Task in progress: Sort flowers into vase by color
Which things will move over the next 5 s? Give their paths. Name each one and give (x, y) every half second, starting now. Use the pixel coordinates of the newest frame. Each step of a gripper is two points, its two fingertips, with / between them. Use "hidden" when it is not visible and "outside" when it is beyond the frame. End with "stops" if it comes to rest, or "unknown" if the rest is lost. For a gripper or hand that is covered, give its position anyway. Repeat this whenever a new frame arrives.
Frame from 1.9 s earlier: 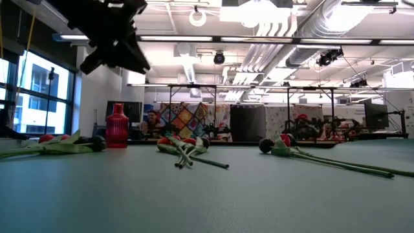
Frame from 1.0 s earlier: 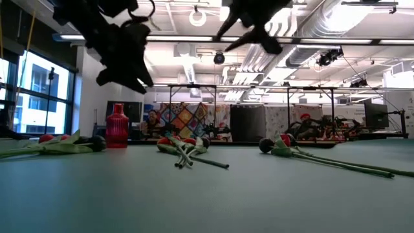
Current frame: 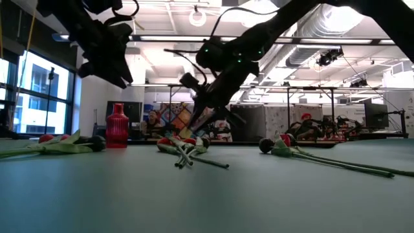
red tulip with green stem: (182, 148) (182, 148) (182, 148) (182, 148) (184, 148) (186, 133) (183, 52) (193, 12) hidden hidden hidden
dark purple tulip with green stem: (197, 150) (197, 150) (197, 150) (197, 150) (199, 150) (206, 150) stops
robot's left gripper: (125, 88)/(131, 84) (126, 88)/(129, 85) (125, 89)/(128, 86) (125, 89)/(127, 86) (125, 89)/(127, 86) (125, 88)/(126, 84) (123, 89)/(124, 84) (130, 83)/(131, 77) (161, 55)/(162, 46) (174, 87)/(177, 78) (202, 32)/(204, 23)
robot's right gripper: (188, 130)/(192, 133) (181, 146)/(185, 149) (189, 131)/(194, 132) (191, 150)/(195, 151) (190, 149)/(192, 150) (175, 118)/(175, 118) (183, 56)/(183, 56) (218, 3)/(218, 3) outside outside outside

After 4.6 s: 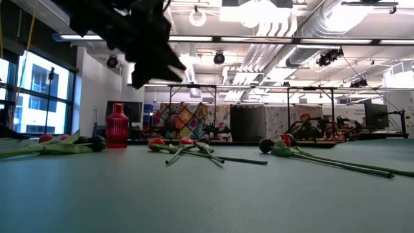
robot's left gripper: (183, 78)/(186, 68) (203, 32)/(204, 22) (206, 17)/(207, 6) (205, 16)/(206, 5) (205, 15)/(206, 3) (204, 16)/(206, 4) (204, 17)/(206, 5) (205, 24)/(207, 13) (204, 29)/(206, 20) (204, 34)/(206, 25) (204, 41)/(206, 32)

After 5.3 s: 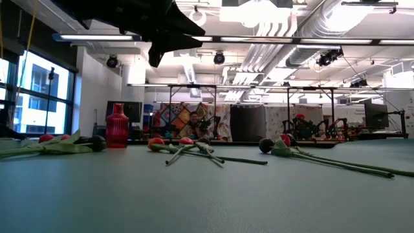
robot's left gripper: (202, 46)/(204, 37) (202, 46)/(204, 37) (202, 46)/(204, 37) (198, 55)/(200, 47) (178, 79)/(182, 72) (157, 91)/(161, 86) (130, 64)/(132, 58) (102, 69)/(104, 63) (100, 74)/(103, 67) (105, 78)/(109, 72) (109, 83)/(113, 77)
robot's right gripper: outside outside outside outside outside outside (153, 1)/(160, 11) (128, 43)/(136, 52) (141, 106)/(149, 111) (169, 132)/(177, 134) (165, 141)/(173, 143)

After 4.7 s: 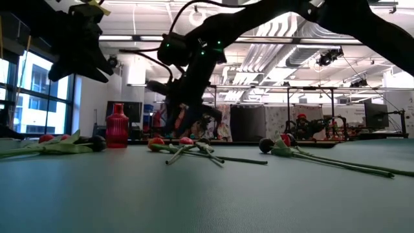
orange-red tulip with green stem: (189, 152) (192, 153) (196, 153) (199, 153) (195, 147) (191, 140) (181, 97) hidden hidden hidden hidden
pink-red tulip with green stem: (181, 149) (184, 150) (187, 150) (190, 151) (185, 143) (179, 135) (188, 137) (215, 151) stops
dark purple tulip with green stem: (206, 150) (208, 150) (210, 150) (212, 150) (209, 148) (207, 147) (215, 149) (235, 151) stops
robot's left gripper: (108, 82)/(112, 76) (109, 83)/(114, 77) (110, 82)/(115, 77) (110, 83)/(115, 77) (110, 83)/(115, 77) (110, 83)/(115, 77) (111, 82)/(115, 76) (107, 78)/(111, 71) (107, 75)/(110, 68) (129, 64)/(133, 56) (164, 75)/(169, 65)
robot's right gripper: (168, 134)/(175, 137) (158, 139)/(165, 141) (156, 150)/(163, 153) (161, 131)/(168, 133) (162, 152)/(169, 153) (160, 150)/(161, 150) (149, 68)/(149, 68) outside outside outside outside

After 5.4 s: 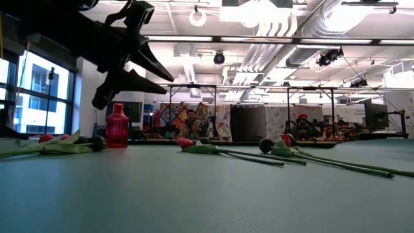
robot's left gripper: (166, 92)/(172, 82) (174, 85)/(179, 77) (180, 81)/(185, 73) (181, 78)/(186, 69) (182, 77)/(186, 68) (174, 67)/(178, 57) (139, 100)/(146, 94) (146, 102)/(149, 99) (161, 101)/(164, 98) (152, 94)/(153, 91) (145, 99)/(146, 97)
robot's right gripper: outside outside outside outside outside outside outside outside outside/(273, 10) (276, 94)/(286, 96) (285, 136)/(296, 137)

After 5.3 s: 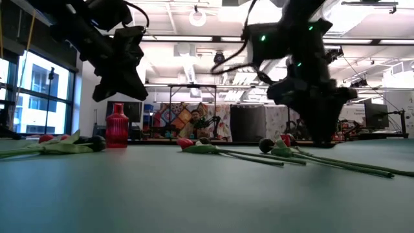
dark purple tulip with green stem: (312, 158) (299, 157) (299, 157) (292, 158) (285, 158) (282, 158) stops
red tulip with green stem: (334, 160) (327, 162) (323, 162) (316, 149) (308, 135) (262, 83) (217, 33) stops
robot's left gripper: (144, 100)/(145, 98) (146, 100)/(147, 98) (146, 101)/(147, 99) (146, 101)/(147, 99) (158, 88)/(159, 86) (183, 29)/(184, 22) (184, 13)/(184, 2) outside outside outside (191, 3)/(191, 3)
robot's right gripper: (320, 142)/(327, 142) (320, 158)/(328, 158) (307, 150)/(319, 151) (310, 161)/(319, 161) (294, 148)/(294, 148) (232, 53)/(232, 53) (212, 24)/(212, 24) (210, 24)/(210, 24) (210, 24)/(210, 24) (211, 27)/(211, 27) (218, 24)/(218, 24)

